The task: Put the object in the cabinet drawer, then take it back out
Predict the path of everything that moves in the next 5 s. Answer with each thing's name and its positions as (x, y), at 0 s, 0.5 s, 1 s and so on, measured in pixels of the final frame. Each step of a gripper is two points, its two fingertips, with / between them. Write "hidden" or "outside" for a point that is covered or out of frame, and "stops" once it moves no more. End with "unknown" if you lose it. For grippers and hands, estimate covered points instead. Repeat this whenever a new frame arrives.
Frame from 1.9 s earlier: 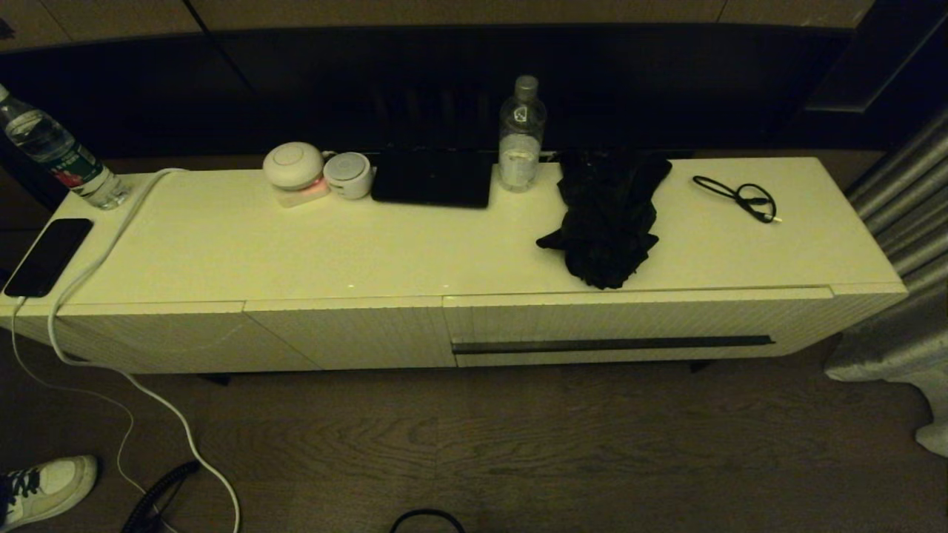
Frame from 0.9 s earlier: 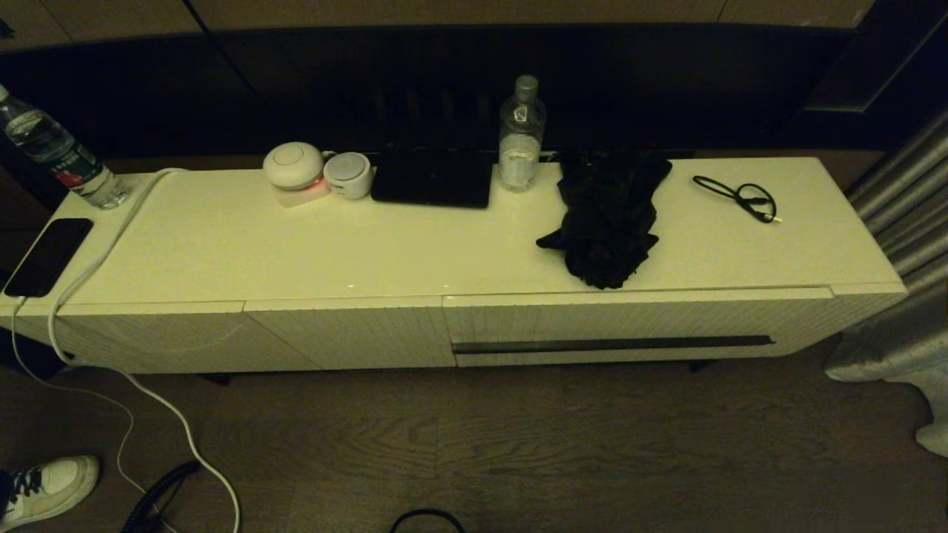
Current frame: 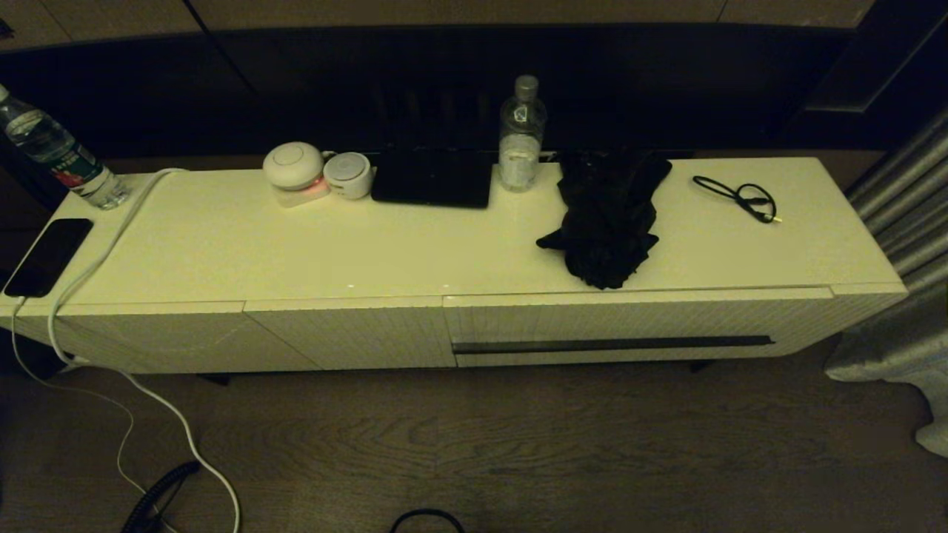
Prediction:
robot's right gripper: outside outside (837, 341)/(838, 340) (773, 441)/(774, 439) (711, 427)/(711, 425) (677, 400)/(677, 399) (651, 401)/(651, 399) (636, 403)/(636, 402) (649, 416)/(649, 415) (655, 418)/(653, 392) (660, 443)/(655, 389)

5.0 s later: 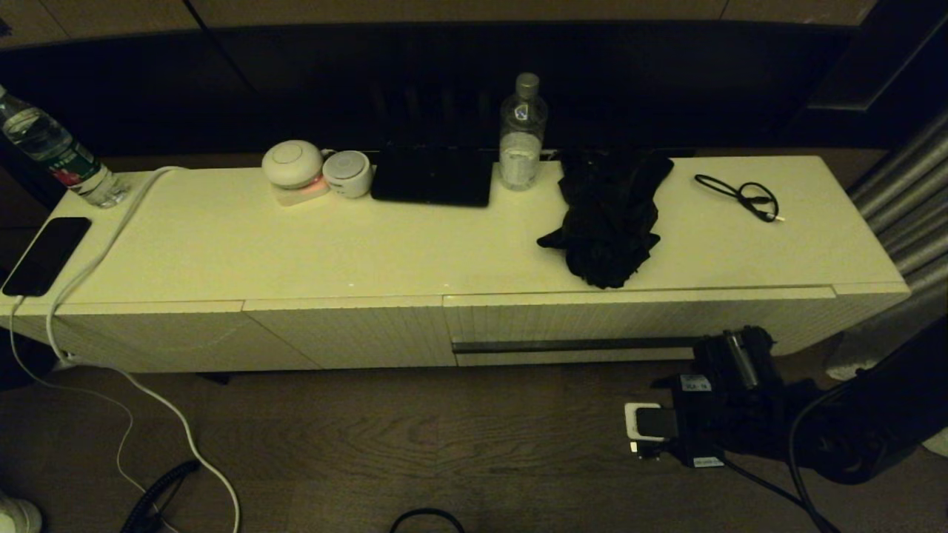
robot's right gripper: (660, 443)/(655, 389) (658, 440)/(653, 378) (645, 431)/(643, 369) (638, 418)/(639, 358) (631, 407)/(633, 348) (637, 411)/(637, 352) (641, 407)/(640, 348) (644, 419)/(642, 359) (643, 422)/(640, 362) (633, 403)/(630, 343) (628, 392)/(627, 335)

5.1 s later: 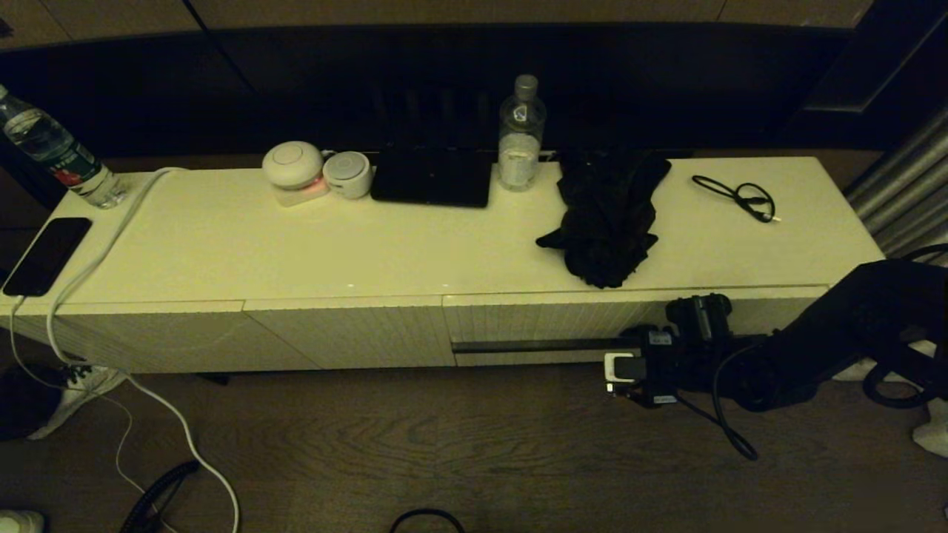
cream cabinet drawer: (631, 311) (631, 311) (631, 312) (632, 315) (635, 328) (638, 339) stops
robot's right gripper: (628, 392)/(627, 335) (629, 397)/(629, 340) (629, 402)/(627, 345) (637, 430)/(634, 371) (647, 454)/(642, 390) (660, 485)/(652, 416) (680, 479)/(674, 403) (729, 486)/(725, 394) (743, 448)/(742, 353) (704, 397)/(703, 354) (679, 368)/(679, 367)

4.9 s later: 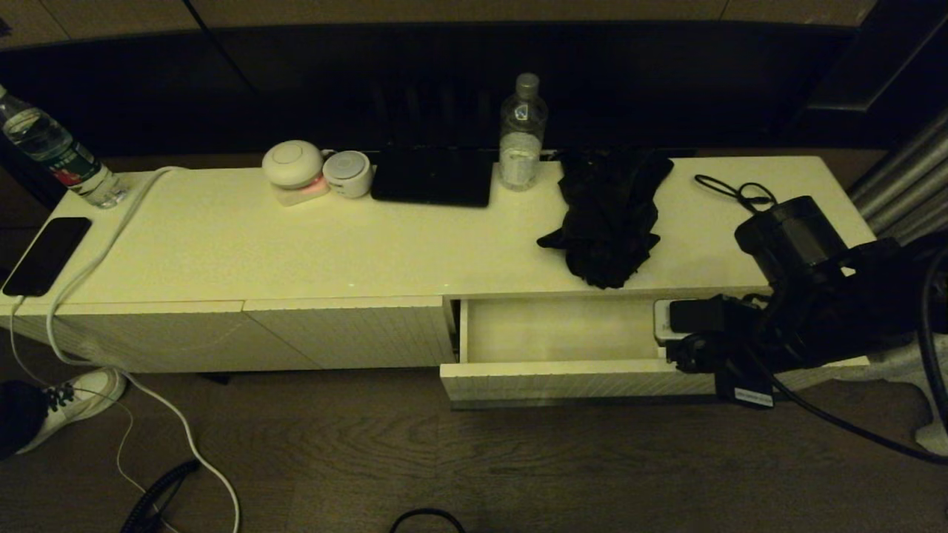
cream cabinet drawer: (638, 339) (638, 339) (639, 342) (642, 348) (645, 357) (650, 369) (653, 385) stops
robot's right gripper: (683, 369)/(683, 368) (665, 357)/(665, 355) (656, 348)/(656, 346) (660, 371)/(660, 369) (676, 403)/(676, 401) (683, 428)/(683, 426) (674, 449)/(673, 447) (663, 432)/(662, 430) (723, 377)/(723, 375) (770, 331)/(771, 330) (709, 273)/(712, 273)

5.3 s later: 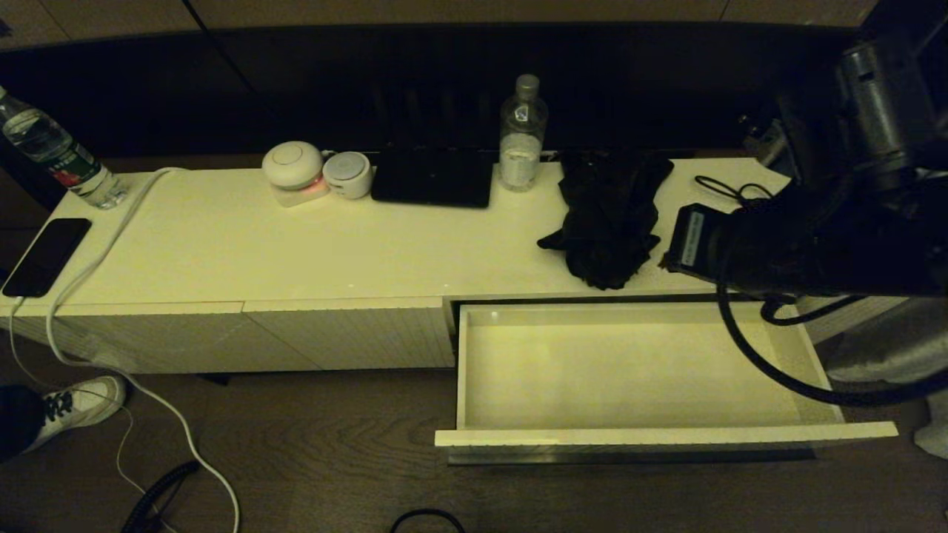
black folding umbrella: (603, 221) (603, 221) (603, 221) (603, 221) (603, 221) (603, 221) (603, 221) (604, 221) (611, 224) (624, 228) (637, 231)
robot's right gripper: (666, 265)/(668, 266) (645, 268)/(647, 268) (614, 244)/(662, 253) (599, 232)/(665, 238) (592, 232)/(660, 234) (579, 213)/(649, 219) (575, 233)/(643, 244) (575, 254)/(641, 263) (584, 258)/(629, 265) (605, 258)/(623, 259) (645, 265)/(658, 261)

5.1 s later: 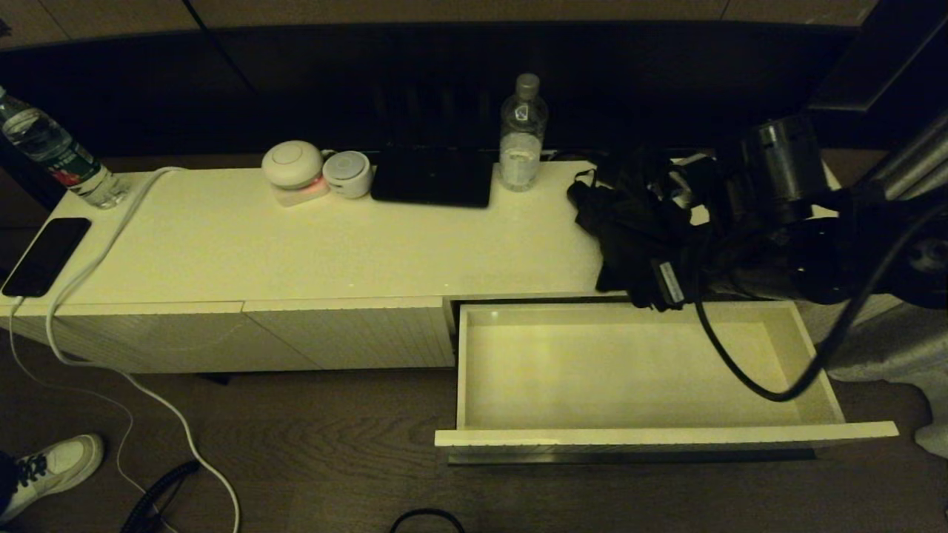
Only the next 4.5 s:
black folding umbrella: (640, 232) (677, 272) (690, 313) (697, 354) (700, 389) (675, 385) (649, 381) (637, 379) (621, 374) (617, 372)
robot's right gripper: (667, 266)/(673, 264) (738, 295)/(742, 290) (754, 351)/(756, 344) (761, 389)/(761, 382) (733, 383)/(734, 376) (663, 359)/(665, 353) (679, 381)/(681, 375) (695, 388)/(696, 382) (688, 411)/(697, 366) (703, 389)/(720, 322)

